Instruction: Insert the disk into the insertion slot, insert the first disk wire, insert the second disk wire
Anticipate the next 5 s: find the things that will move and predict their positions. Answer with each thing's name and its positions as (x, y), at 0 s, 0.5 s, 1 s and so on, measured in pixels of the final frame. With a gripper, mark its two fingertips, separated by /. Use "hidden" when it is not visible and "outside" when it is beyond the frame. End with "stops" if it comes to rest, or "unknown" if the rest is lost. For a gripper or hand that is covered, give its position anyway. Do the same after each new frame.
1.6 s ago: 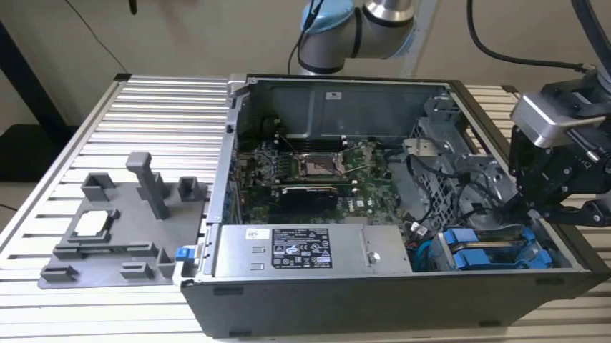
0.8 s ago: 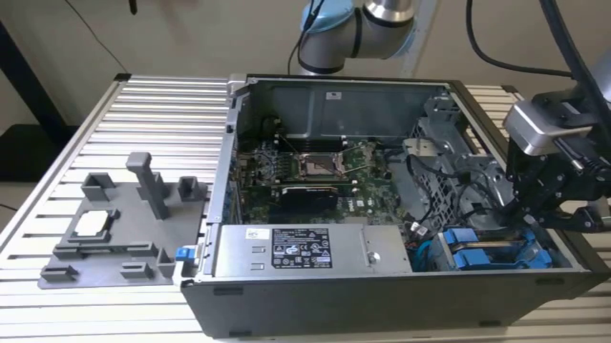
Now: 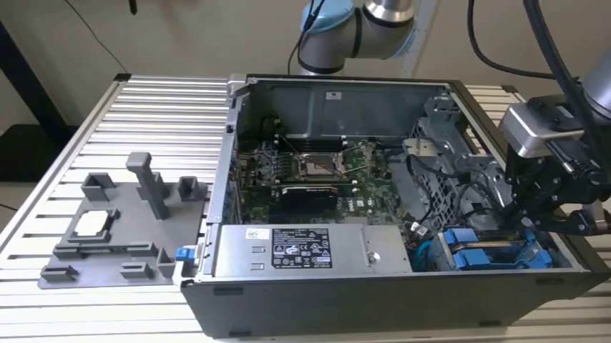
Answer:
gripper: (510, 219)/(514, 226) (510, 220)/(514, 227) (509, 221)/(513, 228) (509, 222)/(513, 229) (508, 223)/(512, 229) (508, 224)/(512, 230) (506, 226)/(509, 233) (506, 226)/(509, 233) (505, 225)/(510, 235) (509, 218)/(516, 230) (519, 207)/(527, 219)

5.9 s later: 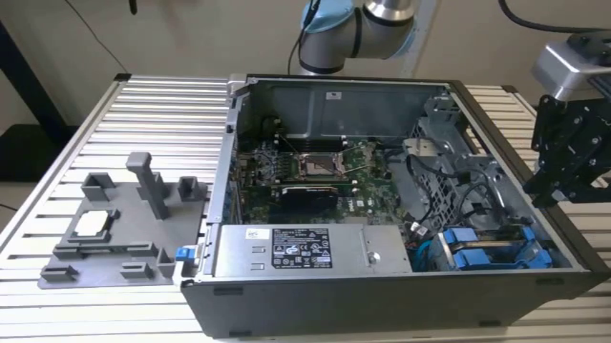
gripper: (533, 191)/(541, 204) (532, 190)/(541, 202) (525, 181)/(533, 193) (516, 170)/(523, 181) (509, 165)/(516, 175) (496, 165)/(503, 176) (485, 165)/(491, 176) (476, 166)/(482, 177) (470, 168)/(476, 178) (468, 170)/(474, 181) (465, 174)/(472, 184)

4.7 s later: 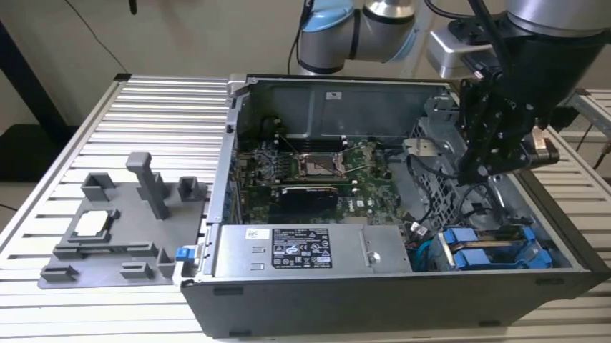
gripper: (467, 171)/(474, 182) (463, 175)/(470, 186) (460, 175)/(467, 185) (462, 171)/(469, 181) (458, 171)/(466, 181) (454, 172)/(462, 182) (455, 176)/(463, 186) (457, 178)/(465, 188) stops

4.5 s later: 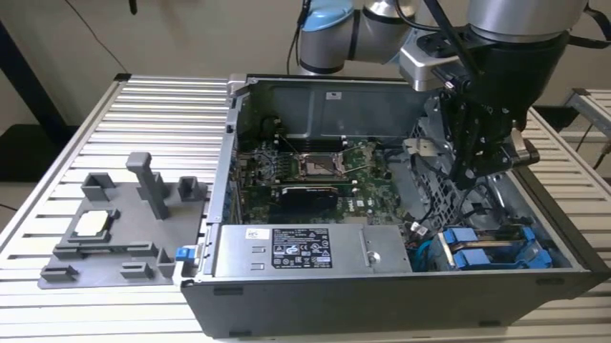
black disk cable with plug: (436, 171) (436, 171) (436, 171) (436, 171) (438, 173) (441, 176) (444, 178) (447, 181) stops
gripper: (459, 180)/(464, 186) (460, 181)/(463, 186) (460, 181)/(463, 185) (460, 181)/(463, 185) (460, 181)/(463, 185) (464, 185)/(467, 189) (471, 194)/(474, 198) (478, 203)/(481, 207) (483, 208)/(487, 212) (481, 204)/(484, 208) (480, 201)/(484, 206)

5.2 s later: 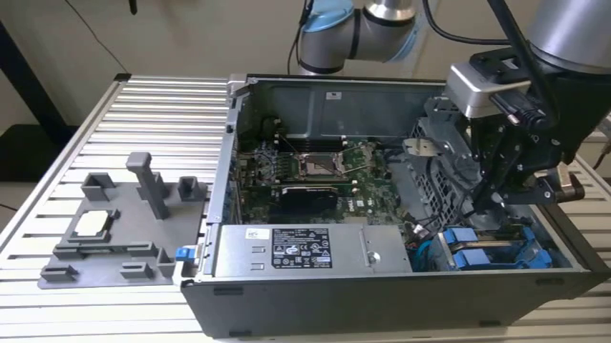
gripper: (482, 202)/(485, 206) (486, 202)/(489, 206) (492, 204)/(496, 208) (496, 208)/(499, 213) (497, 209)/(500, 214) (497, 209)/(501, 214) (494, 207)/(497, 211) (493, 208)/(496, 213) (494, 211)/(497, 216) stops

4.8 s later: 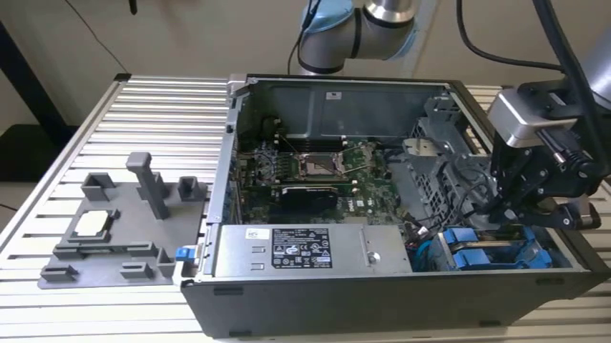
gripper: (493, 214)/(496, 218) (493, 217)/(495, 222) (491, 220)/(494, 225) (492, 222)/(494, 227) (492, 223)/(495, 228) (491, 224)/(494, 229) (491, 225)/(494, 229) (490, 226)/(493, 231) (490, 226)/(493, 231) (490, 226)/(493, 231) (491, 221)/(496, 231)

